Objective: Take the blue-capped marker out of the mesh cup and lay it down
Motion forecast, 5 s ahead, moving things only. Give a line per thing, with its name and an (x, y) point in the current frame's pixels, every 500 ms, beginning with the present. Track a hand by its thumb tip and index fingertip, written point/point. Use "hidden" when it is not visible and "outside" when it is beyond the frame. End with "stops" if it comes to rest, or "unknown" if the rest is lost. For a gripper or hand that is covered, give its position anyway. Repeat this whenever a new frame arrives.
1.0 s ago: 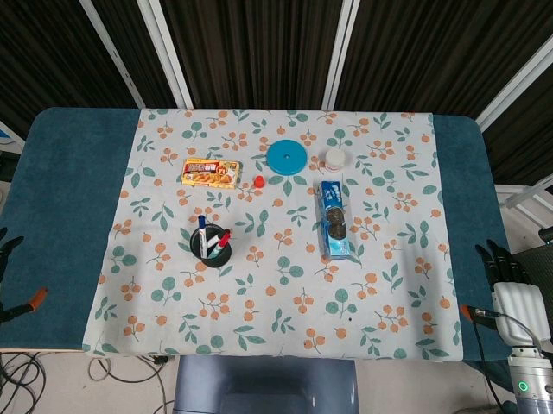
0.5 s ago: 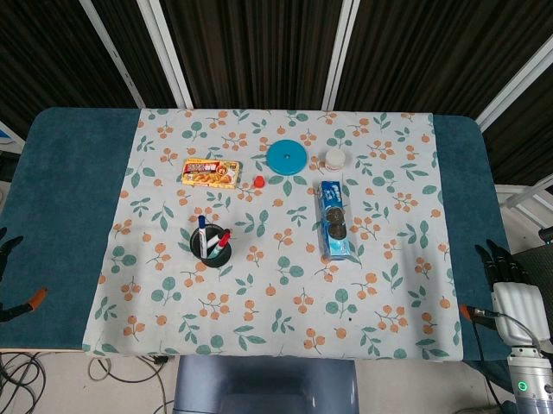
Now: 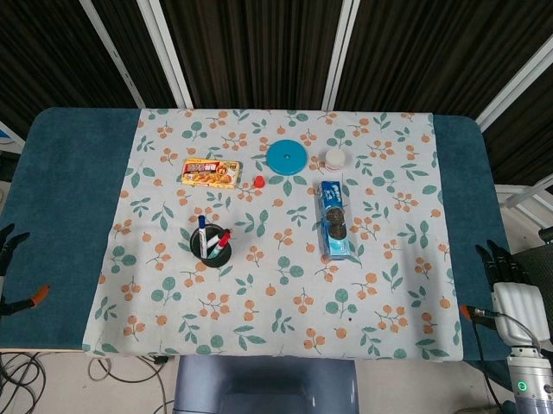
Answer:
left robot hand: (48, 286)/(29, 234) (96, 256)/(93, 208) (152, 234)/(158, 207) (182, 229)/(187, 210) (191, 231)/(195, 216) (196, 232)/(199, 219) (199, 231)/(201, 219) (202, 232)/(203, 219) stops

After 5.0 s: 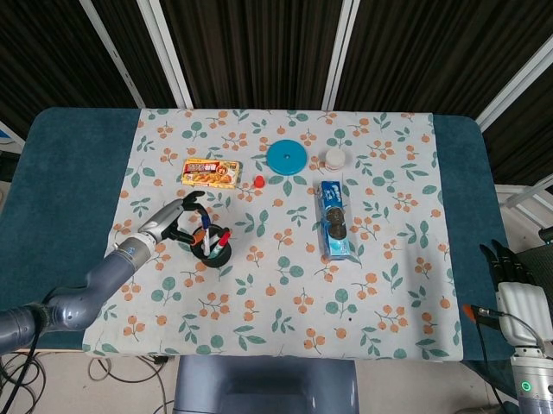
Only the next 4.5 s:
blue-capped white marker: (206, 235) (180, 226) (142, 234) (161, 242) (173, 243) (187, 239) (189, 240) (185, 235) stops
left robot hand: (205, 230)/(207, 219) (178, 224)/(183, 214) (138, 232)/(142, 222) (156, 240)/(162, 230) (170, 240)/(175, 232) (184, 236)/(188, 227) (187, 241)/(191, 227) (184, 230)/(183, 186) (142, 225)/(141, 176) (95, 278)/(91, 229)

